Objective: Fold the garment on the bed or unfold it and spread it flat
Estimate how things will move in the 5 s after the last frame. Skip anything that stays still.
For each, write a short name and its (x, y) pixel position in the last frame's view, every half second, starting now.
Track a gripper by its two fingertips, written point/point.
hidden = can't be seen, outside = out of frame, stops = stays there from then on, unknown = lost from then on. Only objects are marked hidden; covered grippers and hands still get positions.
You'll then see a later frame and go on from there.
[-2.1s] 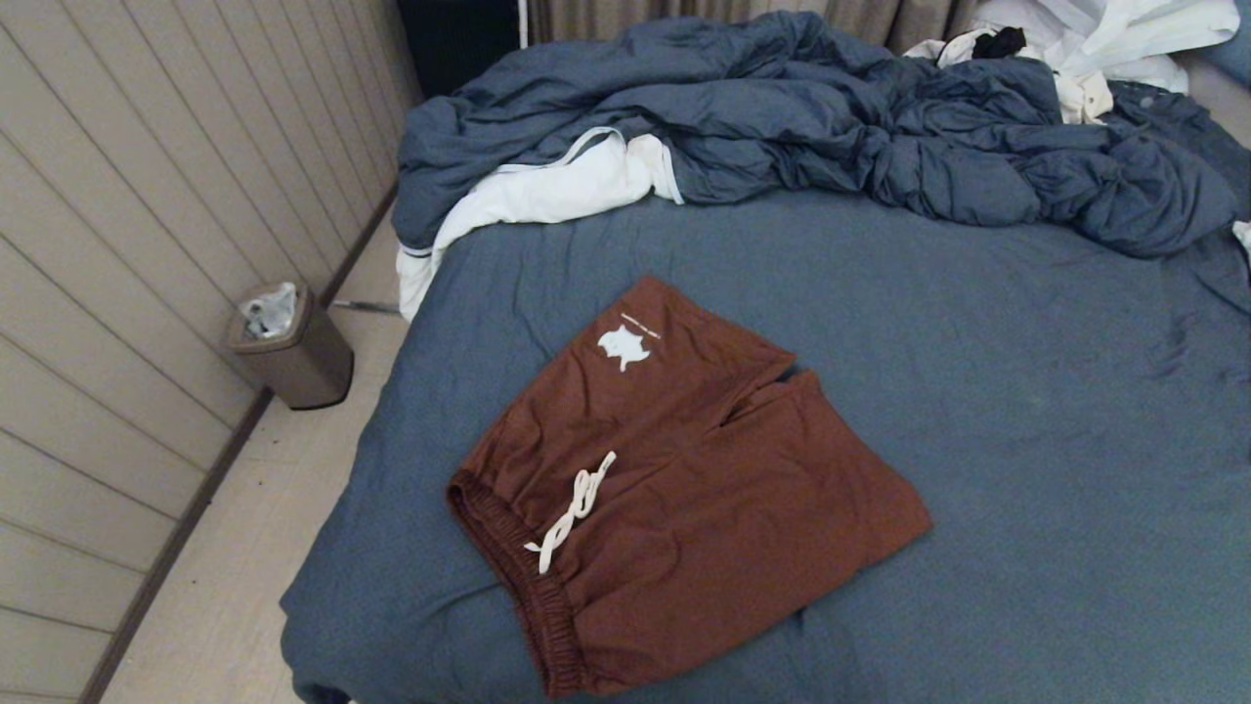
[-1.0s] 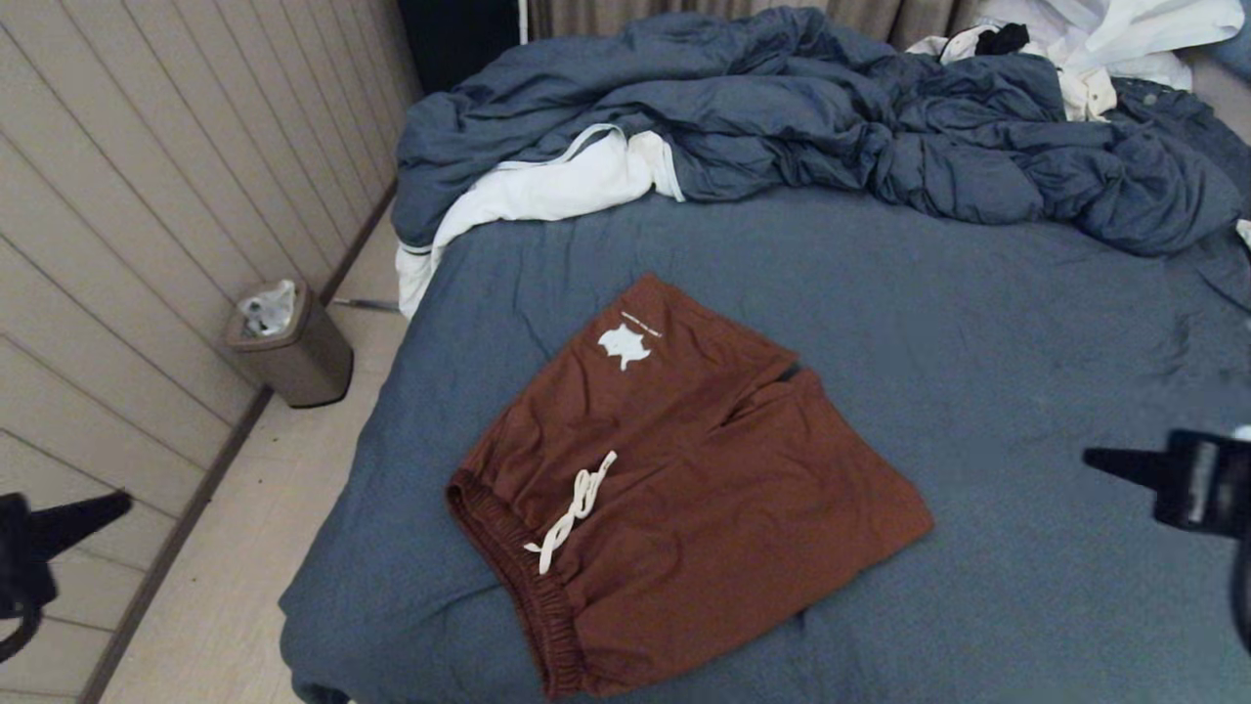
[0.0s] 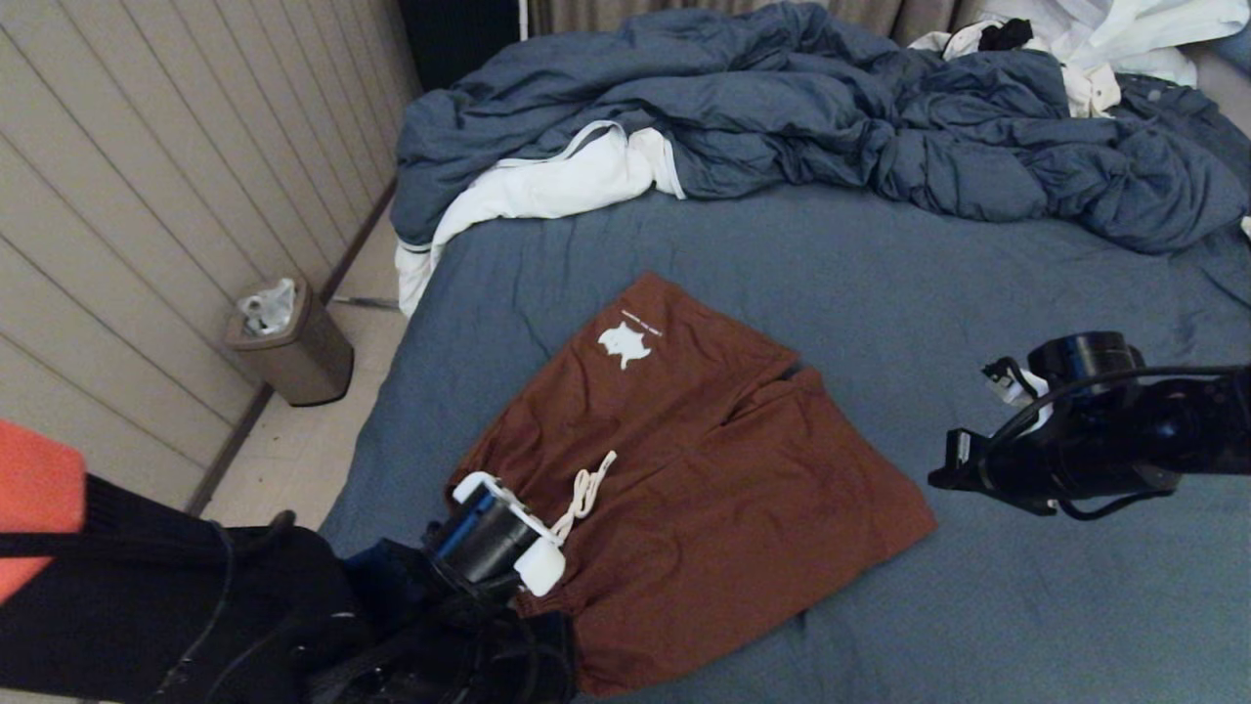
brown drawstring shorts: (676, 489) (676, 489) (676, 489) (678, 485) (678, 483) (678, 482) (678, 481) (677, 481) (674, 482) (671, 492) (670, 526)
robot's left gripper: (554, 679)/(556, 679) (547, 679)/(588, 674) (505, 640)/(577, 631) (516, 618)/(595, 606) (549, 602)/(581, 596) (556, 594)/(561, 593) (556, 606)/(561, 605) (556, 605)/(561, 604) (553, 612)/(558, 612) (540, 623)/(546, 623) outside
robot's right gripper: (934, 488)/(937, 489) (934, 491)/(936, 492) (936, 487)/(939, 488) (937, 487)/(940, 488) (937, 489)/(939, 491) (923, 508)/(926, 509) (892, 518)/(934, 532) (883, 522)/(950, 540) (889, 532)/(922, 538) (913, 527)/(916, 527) (950, 557)/(953, 558)

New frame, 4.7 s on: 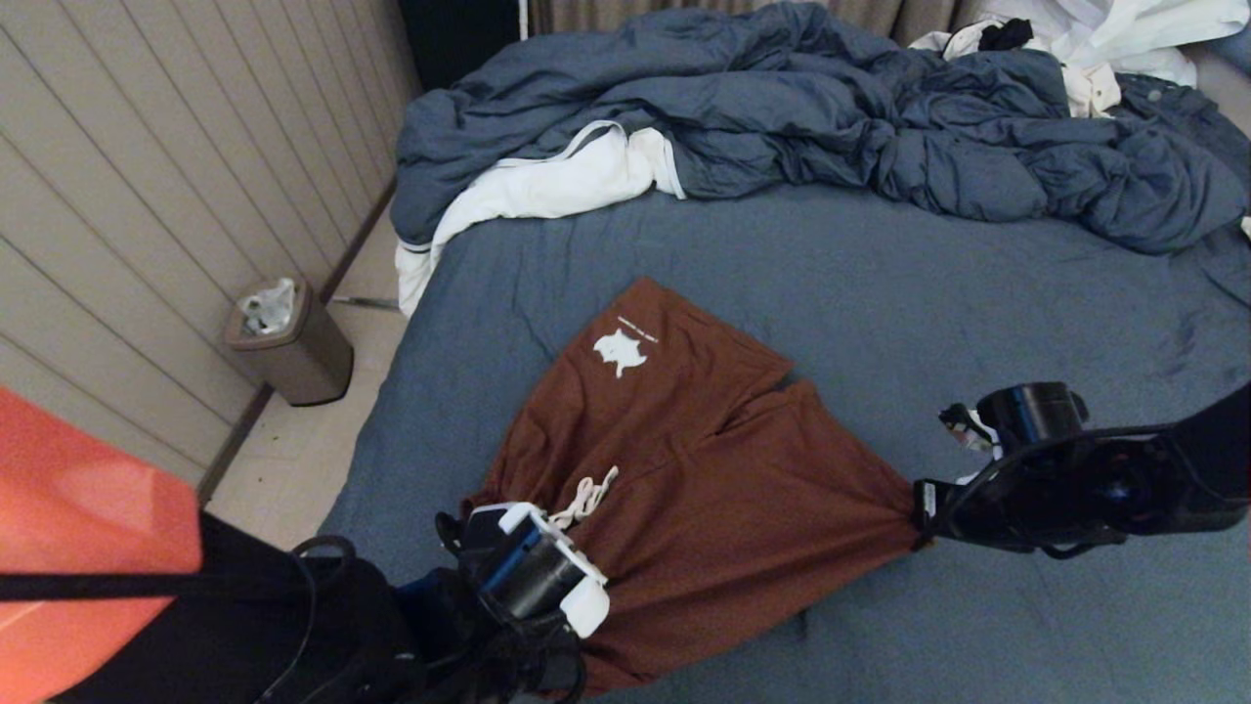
brown drawstring shorts: (670, 497) (670, 541) (651, 536) (623, 509) (605, 486) (586, 477) (561, 501) (570, 542) (598, 577) (619, 603) (624, 614)
robot's left gripper: (534, 643)/(540, 642) outside outside outside (451, 632)/(456, 631) (415, 621)/(421, 619) (387, 656)/(393, 655) outside outside outside outside
robot's right gripper: (923, 530)/(926, 530) (961, 567)/(965, 568) (903, 416)/(906, 416) (765, 306)/(768, 306) (700, 310)/(702, 311) (702, 286)/(705, 286) (728, 325)/(731, 326) (802, 415)/(805, 415) (895, 506)/(898, 506) (967, 583)/(971, 582) (1006, 594)/(1010, 593)

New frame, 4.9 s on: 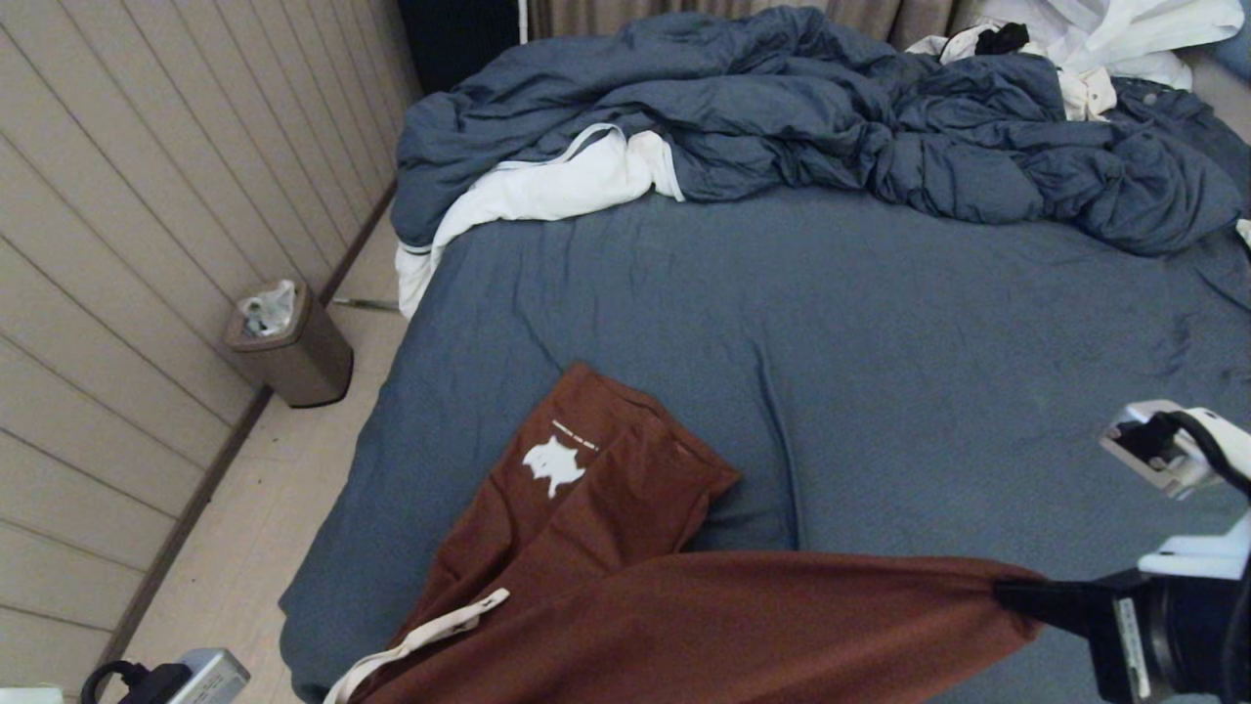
brown drawstring shorts: (629, 618) (592, 587) (555, 557) (520, 528) (519, 521) (519, 514) (516, 509) (509, 512) stops
robot's left gripper: outside outside (315, 683)/(321, 682) (297, 677)/(303, 675) (302, 673)/(308, 671) (316, 628)/(322, 626) (330, 591)/(335, 588) (332, 571)/(349, 561) (292, 562)/(353, 522) (211, 519)/(285, 457) (187, 540)/(279, 484)
robot's right gripper: (1006, 597)/(1010, 596) (920, 504)/(923, 504) (786, 364)/(789, 364) (729, 357)/(732, 357) (690, 341)/(693, 341) (666, 338)/(668, 338) (636, 337)/(638, 337) (623, 348)/(637, 348) (609, 345)/(660, 345) (633, 330)/(686, 332) (693, 348)/(696, 348)

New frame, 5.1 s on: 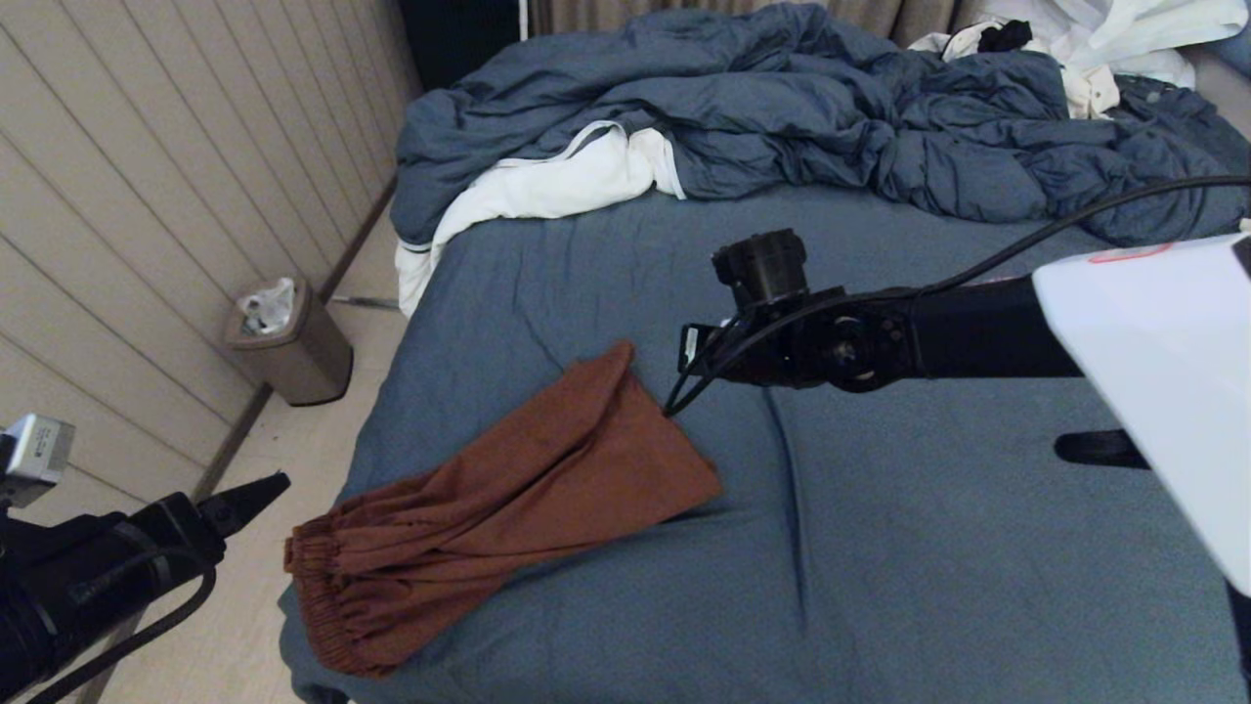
robot's left gripper: (193, 536)/(287, 483) (267, 517)/(361, 487) (404, 494)/(466, 488) (513, 457)/(514, 457) (541, 464)/(543, 465) (499, 452)/(500, 453) (491, 438)/(492, 438) (529, 456)/(530, 456) (543, 471)/(544, 471) (532, 477)/(534, 477) (497, 443)/(498, 443)
robot's right gripper: (702, 358)/(704, 358) (762, 402)/(765, 403) (782, 388)/(784, 389) (793, 401)/(796, 402) (820, 431)/(823, 431) (824, 435)/(827, 436) (822, 443)/(824, 443) (819, 449)/(822, 450) (818, 454)/(821, 454) (815, 463)/(817, 463) (812, 467)/(815, 467)

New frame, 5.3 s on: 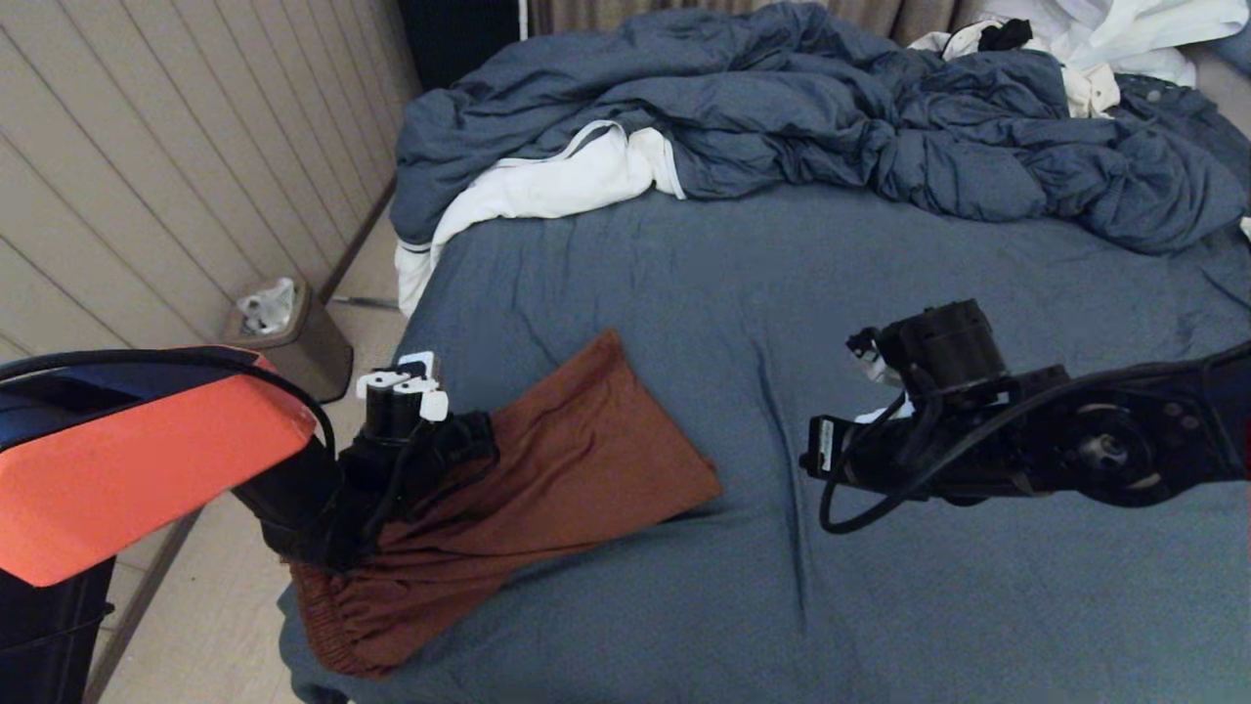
brown drawstring shorts: (502, 506) (502, 506) (502, 506) (502, 506) (502, 506) (502, 506) (502, 506) (502, 506) (506, 503) (577, 480) (710, 444)
robot's left gripper: (480, 420)/(481, 419) (446, 388)/(448, 387) (361, 412)/(362, 411) (308, 443)/(355, 422) (309, 446)/(350, 426) (329, 439)/(331, 439) stops
robot's right gripper: (809, 469)/(811, 470) (808, 469)/(811, 470) (806, 430)/(809, 430) (763, 423)/(792, 426) (691, 419)/(748, 420) (652, 436)/(717, 434) (616, 471)/(683, 463) (619, 485)/(662, 479) (647, 463)/(651, 462) (714, 427)/(718, 427) (861, 423)/(866, 424)

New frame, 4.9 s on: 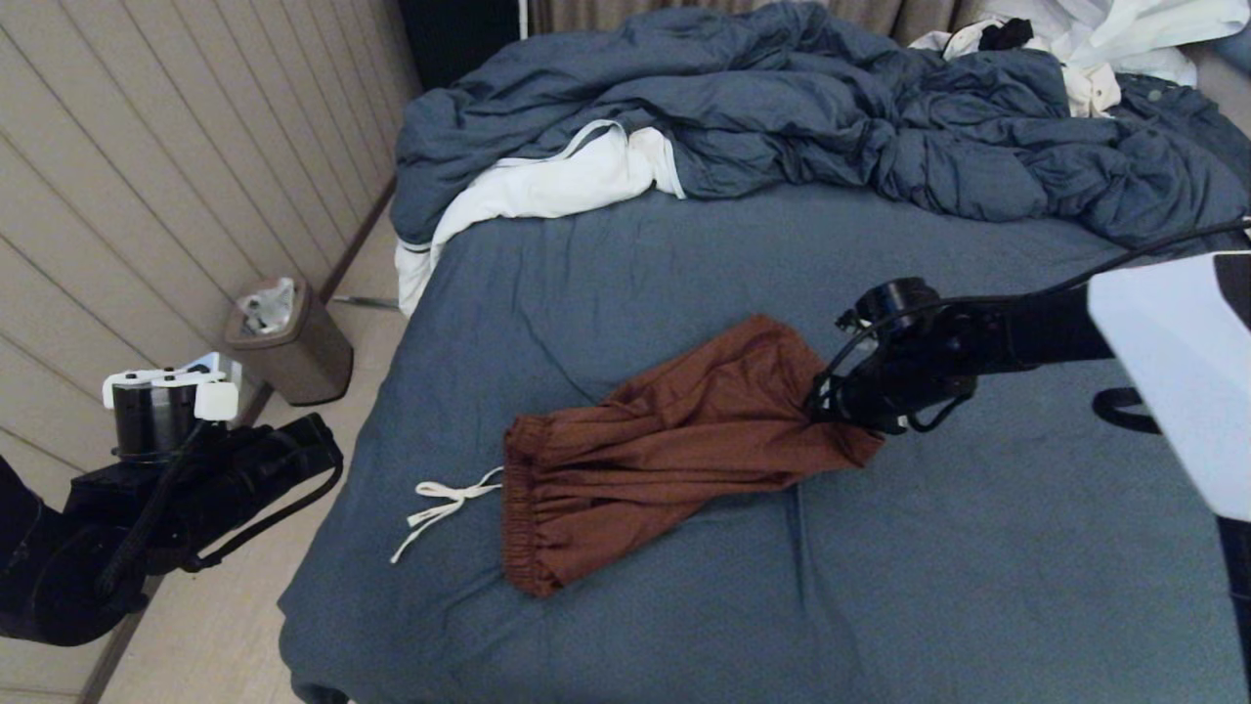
brown drawstring shorts: (688, 448) (769, 435) (754, 436) (696, 444) (691, 447) (686, 451) (682, 454) (682, 454) (682, 454) (676, 455) (659, 461)
robot's right gripper: (819, 424)/(824, 425) (938, 414)/(942, 415) (823, 365)/(827, 365) (673, 366)/(678, 365) (631, 430)/(636, 429) (610, 443)/(648, 434) (608, 399)/(669, 391) (701, 360)/(703, 360) (692, 389)/(694, 389) (646, 399)/(648, 399) (587, 409)/(589, 409)

